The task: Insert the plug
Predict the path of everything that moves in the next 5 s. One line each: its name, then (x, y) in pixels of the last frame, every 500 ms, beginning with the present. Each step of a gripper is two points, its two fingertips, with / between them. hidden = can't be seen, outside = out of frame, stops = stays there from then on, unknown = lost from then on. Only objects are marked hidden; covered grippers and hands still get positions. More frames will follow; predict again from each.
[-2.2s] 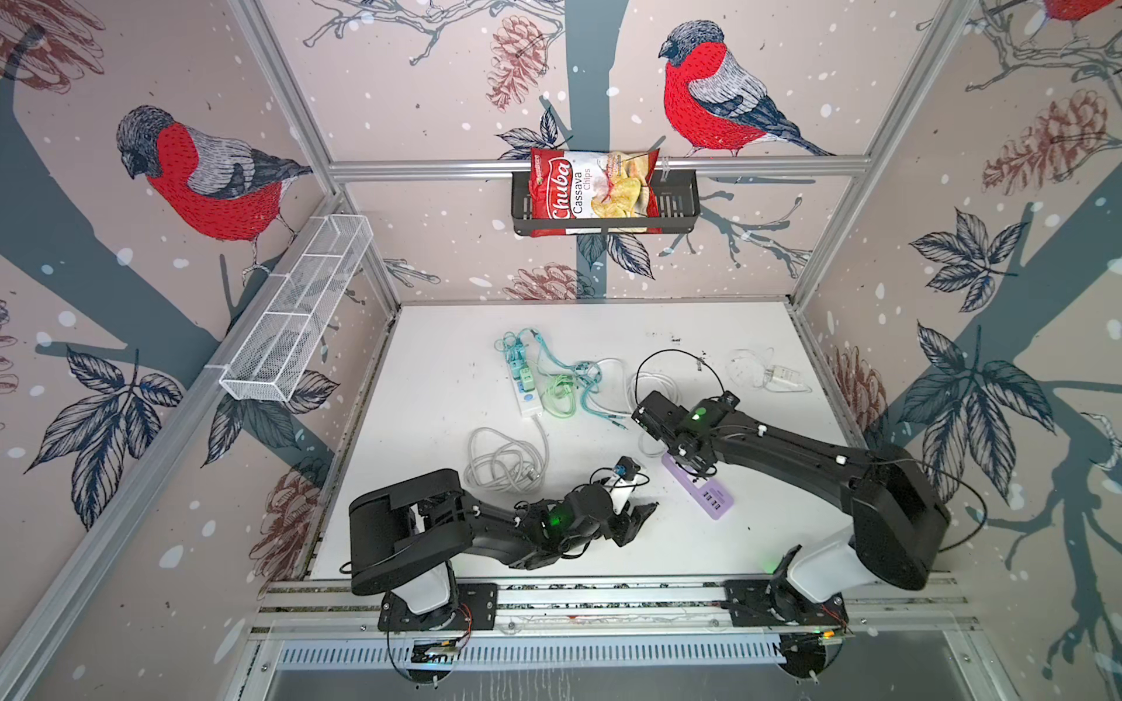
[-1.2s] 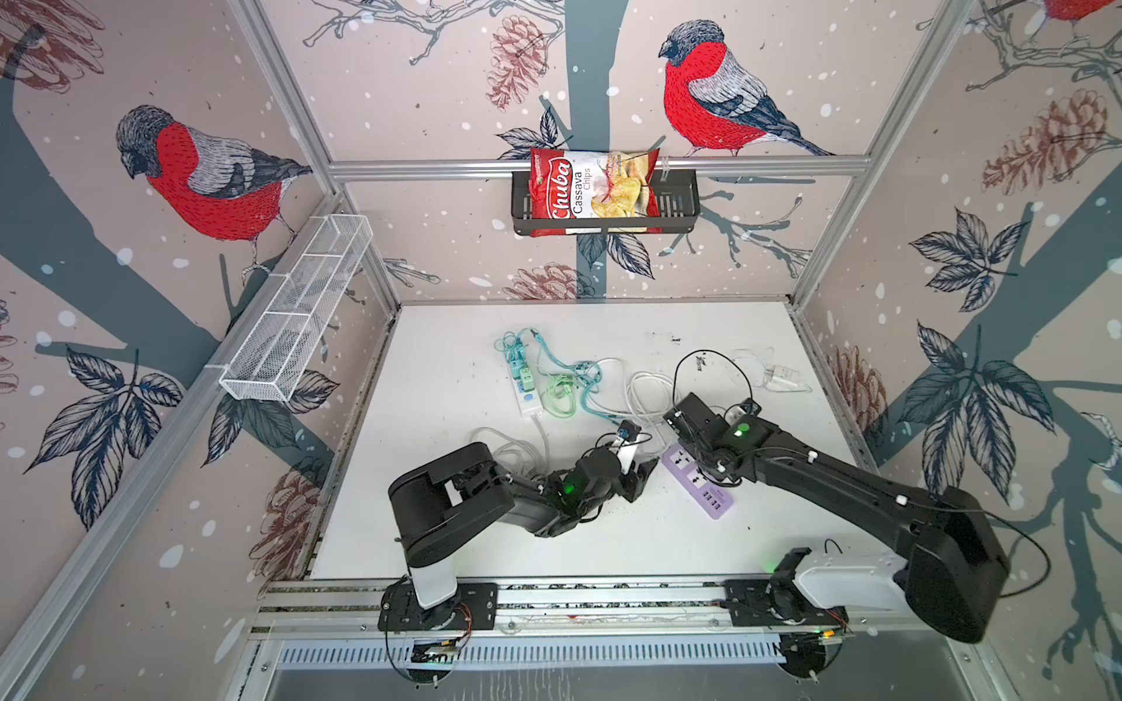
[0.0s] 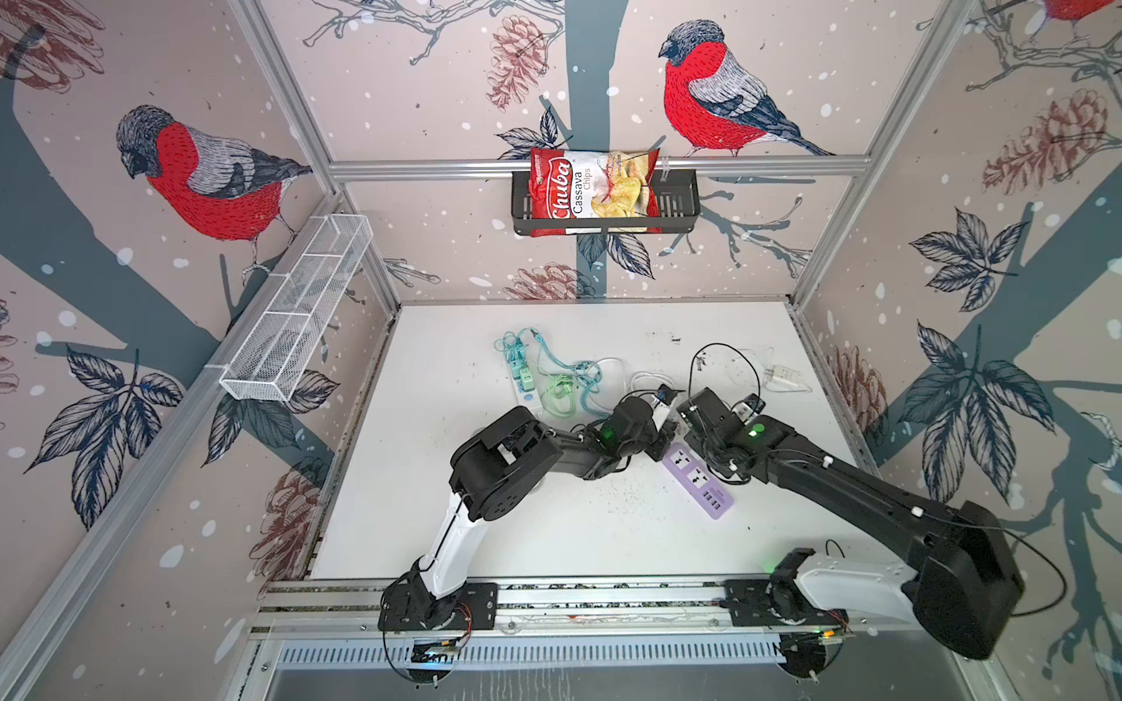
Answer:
purple power strip: (698, 485) (698, 485) (698, 485) (698, 485) (697, 484) (696, 482) (696, 482) (697, 483) (698, 485) (696, 493) (692, 508)
robot's left gripper: (674, 425)/(675, 425) (656, 394)/(656, 395) (642, 393)/(643, 393) (638, 391)/(639, 392) (636, 392)/(636, 392) (635, 392)/(636, 392) (635, 391)/(636, 391) (635, 391)/(636, 392) (627, 388)/(628, 388) (619, 380)/(619, 380) (613, 376)/(614, 376)
robot's right gripper: (701, 437)/(712, 446) (692, 436)/(703, 445) (689, 440)/(700, 449) (693, 441)/(704, 450) (688, 436)/(698, 446) (689, 434)/(699, 443) (688, 437)/(698, 447) (691, 438)/(701, 448) (692, 441)/(702, 449) (682, 447)/(693, 455) (677, 462)/(688, 470)

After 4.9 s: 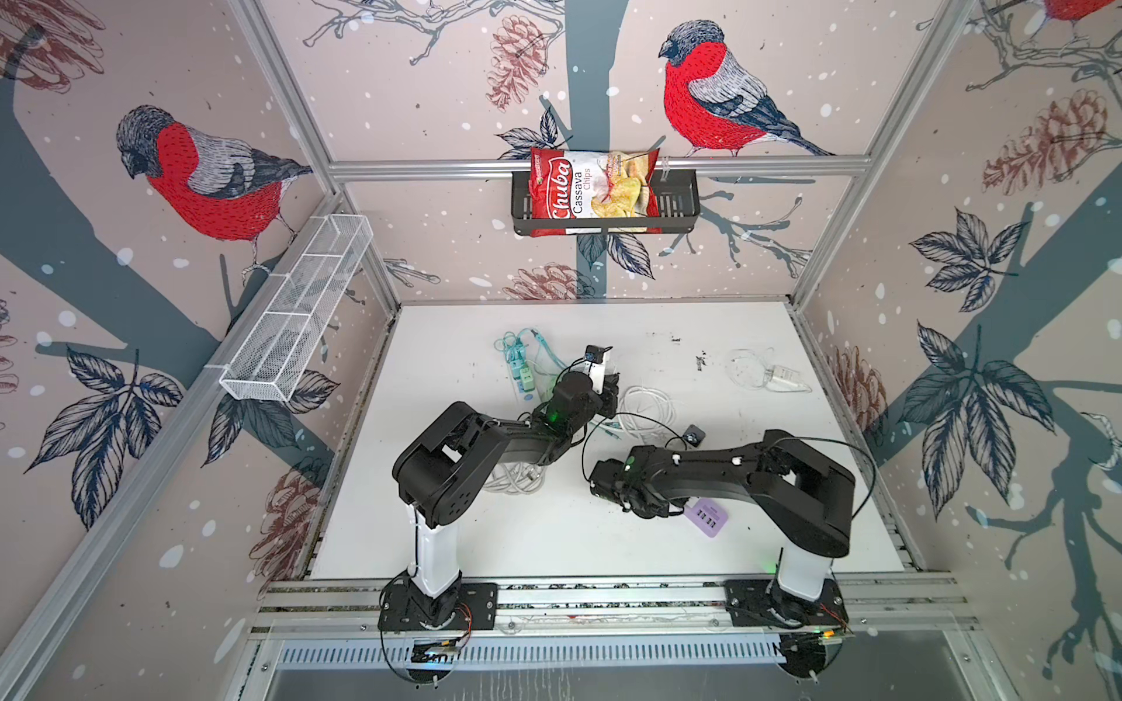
purple power strip: (692, 505) (688, 518) (675, 528) (675, 528) (675, 528) (675, 528) (675, 528) (674, 527) (663, 511) (636, 450) (638, 452)
coiled white power cord: (645, 410) (642, 422) (638, 429) (638, 429) (638, 429) (638, 429) (638, 429) (639, 428) (652, 411) (621, 366) (615, 370)
robot's left gripper: (616, 377)/(617, 377) (610, 374)/(610, 374) (608, 380)/(609, 381) (600, 385)/(611, 389) (618, 436)/(633, 443) (637, 468)/(654, 471) (606, 511)/(621, 514) (627, 474)/(643, 475) (639, 449)/(640, 449) (612, 401)/(614, 400) (599, 397)/(611, 395)
robot's right gripper: (678, 459)/(689, 468) (672, 471)/(683, 480) (656, 483)/(678, 500) (657, 474)/(689, 497) (719, 433)/(744, 465) (789, 408)/(807, 439) (755, 430)/(777, 456) (772, 430)/(794, 458) (782, 383)/(801, 409) (789, 354)/(808, 376) (777, 368)/(793, 384)

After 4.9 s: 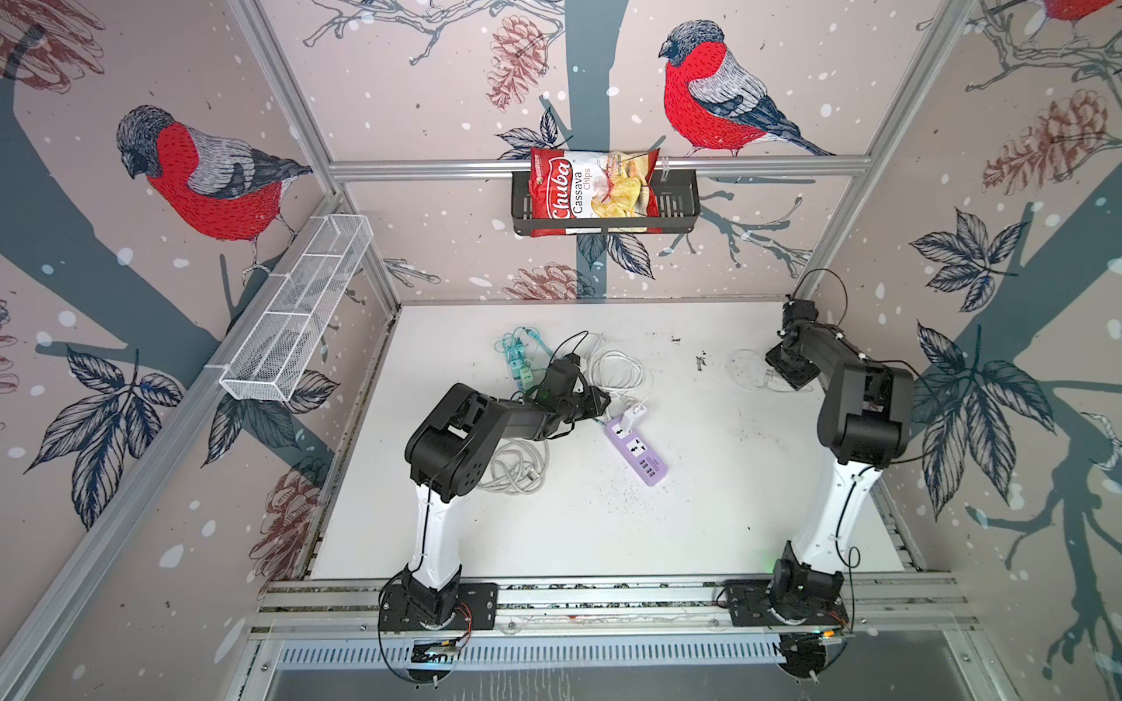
white charger plug with thin cable: (785, 379) hidden hidden hidden hidden hidden (761, 419) hidden hidden hidden (777, 389)
robot's left gripper: (600, 402)/(610, 399) (600, 397)/(612, 395) (610, 421)/(622, 419) (617, 410)/(629, 408) (617, 414)/(628, 413) (617, 419)/(626, 418) (610, 424)/(623, 422) (601, 419)/(615, 418) (593, 415)/(608, 415) (590, 397)/(604, 399) (589, 389)/(604, 391)
robot's right gripper: (779, 368)/(796, 384) (763, 389)/(781, 404) (739, 411)/(758, 426) (736, 414)/(755, 428) (735, 414)/(755, 428) (733, 419)/(753, 434) (743, 401)/(765, 419) (781, 393)/(804, 413) (769, 375)/(792, 392) (754, 403)/(777, 417) (780, 379)/(802, 397)

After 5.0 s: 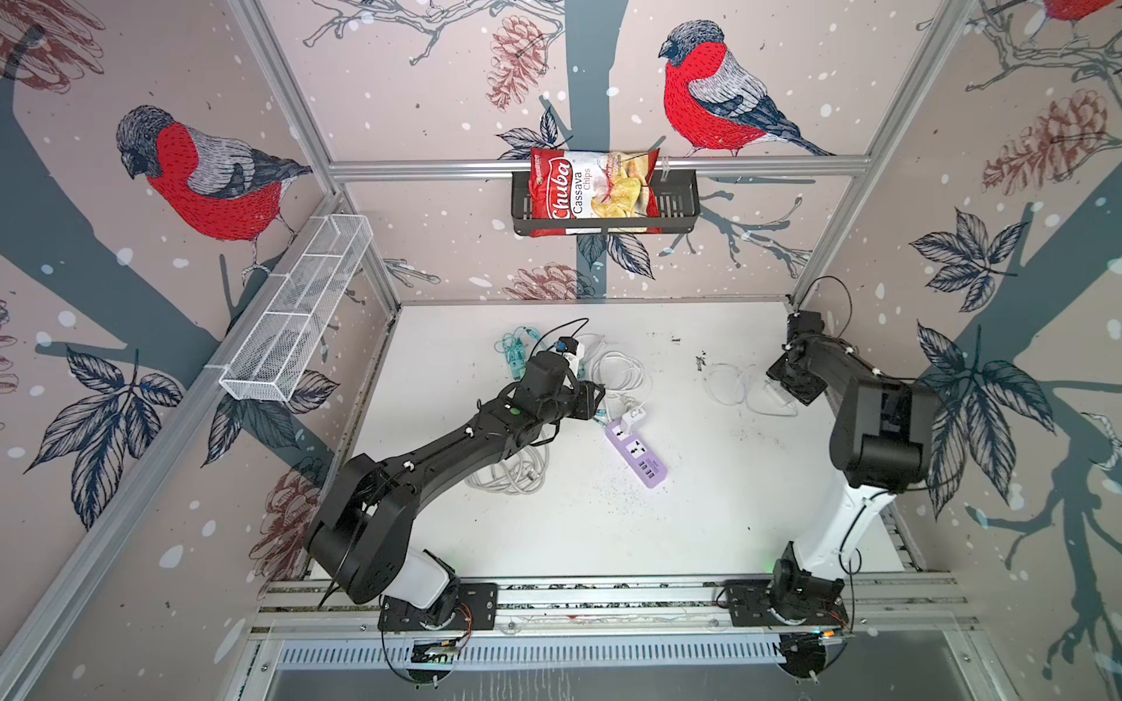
white charger plug with thin cable: (777, 389) (762, 393) (738, 408) (713, 422) (715, 427) (717, 429) (721, 428) (722, 426) stops
robot's left gripper: (589, 389)/(604, 391) (591, 382)/(605, 385) (622, 355)/(633, 369) (651, 368)/(657, 392) (706, 407)/(700, 429) (714, 416)/(706, 437) (721, 414)/(712, 433) (725, 413)/(716, 432) (718, 402)/(711, 424) (713, 405)/(707, 428) (711, 408)/(707, 429)
robot's right gripper: (780, 379)/(802, 397) (740, 383)/(762, 398) (679, 405)/(703, 409) (701, 406)/(727, 421) (752, 404)/(774, 430) (743, 426)/(760, 451) (728, 420)/(741, 443) (731, 416)/(738, 441) (735, 402)/(740, 427) (740, 399)/(746, 424) (747, 410)/(756, 436)

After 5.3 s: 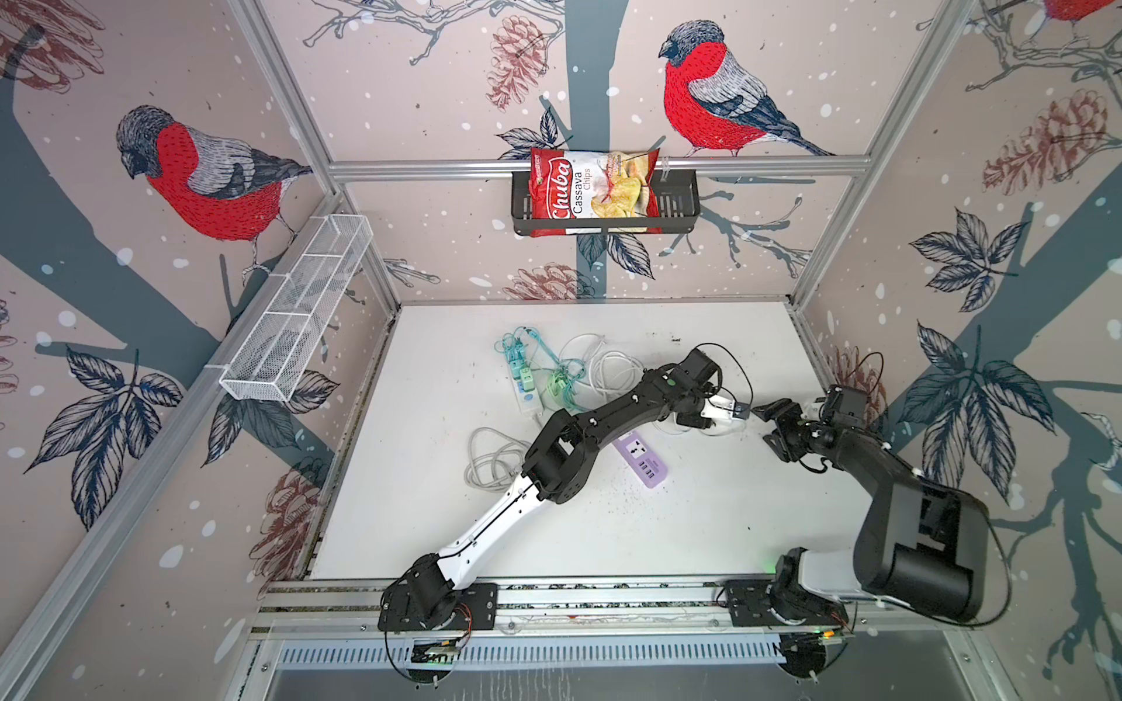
robot's right gripper: (753, 410)/(764, 436) (751, 411)/(763, 436) (728, 411)/(737, 430) (731, 409)/(741, 430) (730, 415)/(741, 437) (734, 416)/(744, 438) (734, 418)/(744, 439) (722, 406)/(731, 422) (716, 403)/(725, 417) (712, 402)/(719, 412) (708, 402)/(713, 408)

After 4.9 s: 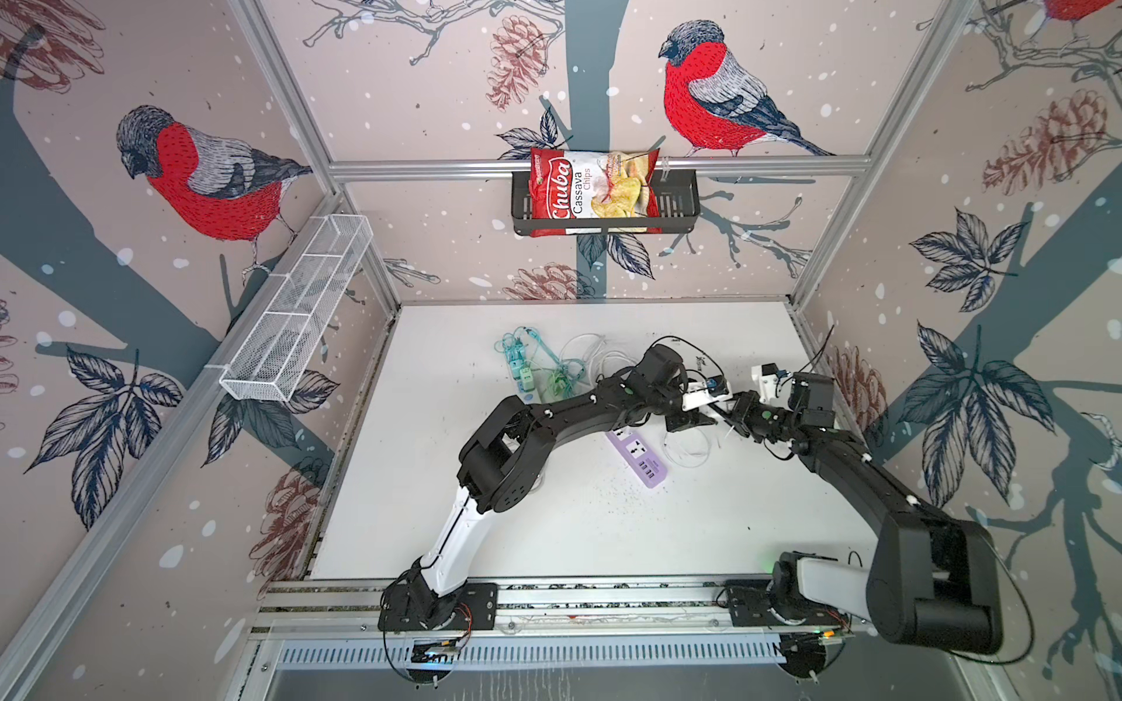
robot's left gripper: (713, 402)/(716, 422) (712, 402)/(715, 429) (667, 390)/(676, 418) (600, 412)/(617, 432) (602, 405)/(620, 423) (606, 410)/(624, 428) (609, 414)/(625, 430) (611, 445)/(626, 460) stops
robot's right gripper: (709, 402)/(713, 407) (715, 401)/(720, 407) (702, 396)/(709, 401) (708, 397)/(721, 398) (678, 414)/(690, 413) (645, 429)/(656, 427) (632, 433)/(642, 429) stops

